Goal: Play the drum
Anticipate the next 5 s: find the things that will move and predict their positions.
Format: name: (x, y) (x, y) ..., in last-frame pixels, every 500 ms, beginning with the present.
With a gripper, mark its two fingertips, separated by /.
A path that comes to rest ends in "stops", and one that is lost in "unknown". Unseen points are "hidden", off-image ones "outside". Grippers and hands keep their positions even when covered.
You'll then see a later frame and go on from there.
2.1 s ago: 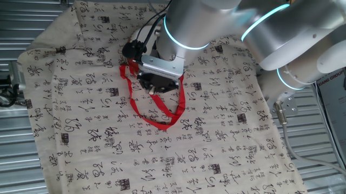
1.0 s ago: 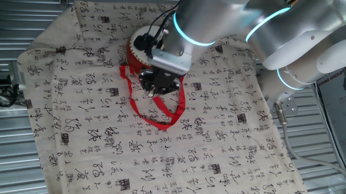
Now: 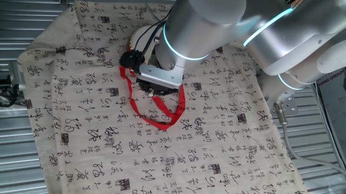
wooden drumstick: (158, 73) (158, 72) (159, 72) (159, 72) (160, 71) (161, 66) (163, 61) (165, 57) (166, 55) stops
gripper: (152, 94)/(149, 93) (154, 94)/(150, 93) (154, 93)/(150, 92) (154, 93)/(150, 92) (154, 93)/(150, 92) (158, 85)/(154, 84) (159, 81)/(155, 80) (160, 77)/(157, 76) (161, 75)/(158, 74) stops

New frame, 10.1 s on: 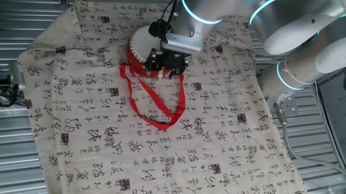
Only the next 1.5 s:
gripper: (166, 77)/(152, 75) (170, 76)/(146, 73) (173, 77)/(141, 72) (168, 87)/(141, 81)

